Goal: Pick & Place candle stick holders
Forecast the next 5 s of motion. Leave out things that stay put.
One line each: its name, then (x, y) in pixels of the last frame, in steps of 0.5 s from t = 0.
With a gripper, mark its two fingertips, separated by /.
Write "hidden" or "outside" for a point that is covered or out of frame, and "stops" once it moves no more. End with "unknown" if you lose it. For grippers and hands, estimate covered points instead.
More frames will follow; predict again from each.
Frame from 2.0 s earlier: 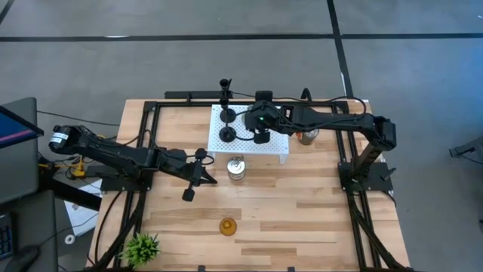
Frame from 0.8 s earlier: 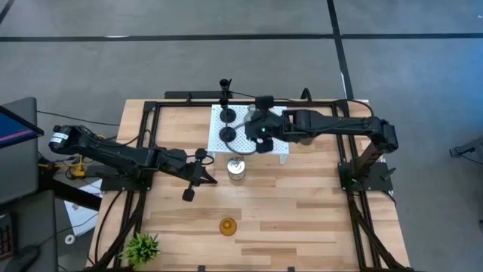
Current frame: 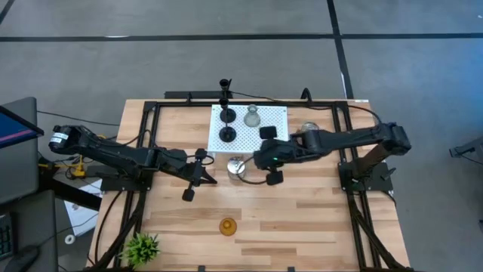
amber glass vase: (228, 227) (228, 227) (228, 227) (243, 222) (257, 218) (257, 218) (257, 218) (257, 218) (258, 218) (263, 211) (267, 204)
robot's left gripper: (216, 182)/(216, 182) (212, 202)/(212, 202) (219, 226)/(219, 226) (238, 229)/(238, 229) (254, 207)/(254, 207) (251, 202)/(251, 202) (247, 223)/(247, 223) (250, 223)/(250, 223) (258, 229)/(258, 230) (267, 213)/(267, 213) (263, 214)/(263, 214)
robot's right gripper: (255, 156)/(255, 155) (265, 164)/(265, 164) (268, 158)/(268, 158) (271, 159)/(271, 159) (273, 160)/(273, 160) (274, 173)/(274, 173) (275, 186)/(275, 186) (274, 186)/(274, 186) (272, 189)/(272, 189) (273, 188)/(273, 188) (281, 195)/(281, 195)

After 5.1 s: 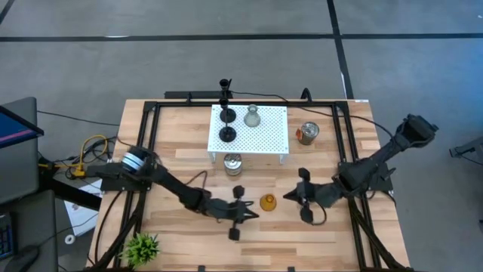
robot's left gripper: (258, 216)/(258, 216) (222, 209)/(222, 210) (210, 203)/(210, 203) stops
robot's right gripper: (284, 197)/(284, 197) (288, 199)/(288, 199) (281, 203)/(281, 198) (271, 206)/(272, 192) (263, 210)/(264, 195) (263, 205)/(264, 198) stops

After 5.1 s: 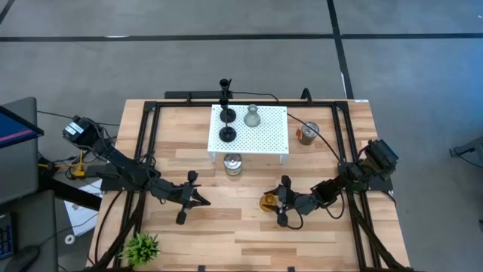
amber glass vase: (268, 202) (268, 202) (268, 202) (268, 202) (268, 202) (266, 201) (258, 195) (252, 184) (252, 155) (252, 137) (254, 135)
robot's right gripper: (263, 206)/(264, 195) (263, 205)/(264, 195) (262, 205)/(264, 195) (263, 204)/(264, 196) (262, 203)/(263, 196) (262, 202)/(263, 196) (255, 202)/(256, 196) (245, 184)/(246, 178) (246, 144)/(248, 138) (244, 131)/(247, 126) (248, 129)/(251, 124)

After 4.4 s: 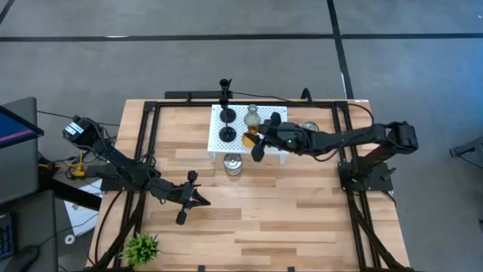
robot's right gripper: (245, 132)/(247, 127) (247, 128)/(250, 124) (249, 128)/(252, 124) (249, 128)/(252, 123) (245, 130)/(248, 125) (245, 130)/(249, 126) (245, 136)/(249, 129) (244, 138)/(250, 128) (243, 137)/(249, 126) (249, 136)/(254, 124) (259, 147)/(259, 146)

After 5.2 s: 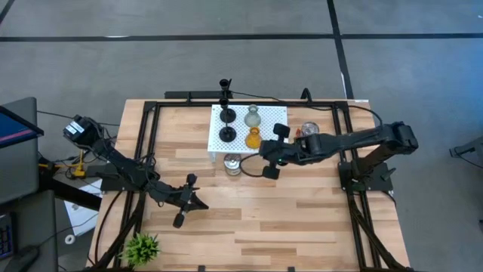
robot's left gripper: (208, 207)/(208, 207) (208, 207)/(208, 207) (208, 207)/(208, 207) (208, 207)/(208, 207) (208, 207)/(208, 207) (208, 207)/(208, 207) (208, 207)/(208, 207) (208, 207)/(208, 207) (210, 181)/(211, 181) (223, 167)/(223, 167) (223, 157)/(223, 157)
robot's right gripper: (261, 149)/(261, 149) (259, 141)/(259, 141) (256, 139)/(256, 139) (260, 138)/(260, 138) (259, 133)/(259, 133) (266, 133)/(266, 133) (275, 142)/(275, 142) (287, 154)/(287, 154) stops

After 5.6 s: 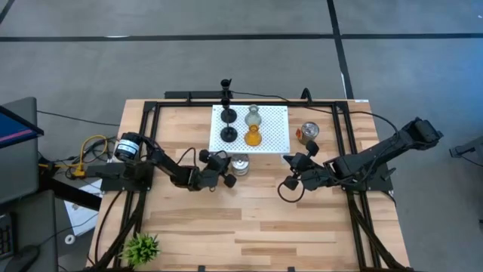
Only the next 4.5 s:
silver lidded jar: (240, 164) (249, 173) stops
robot's left gripper: (231, 158)/(231, 158) (240, 171)/(240, 171) (231, 176)/(231, 176) (226, 160)/(226, 160) (223, 156)/(223, 156) (222, 157)/(222, 157) (218, 181)/(218, 181) (204, 162)/(204, 162) (210, 169)/(210, 169) (211, 171)/(211, 171)
robot's right gripper: (283, 157)/(283, 157) (282, 161)/(282, 161) (279, 169)/(279, 169) (279, 168)/(279, 168) (279, 168)/(279, 168) (279, 168)/(279, 168) (280, 167)/(280, 167) (282, 144)/(282, 144) (277, 154)/(277, 154) (276, 165)/(276, 165)

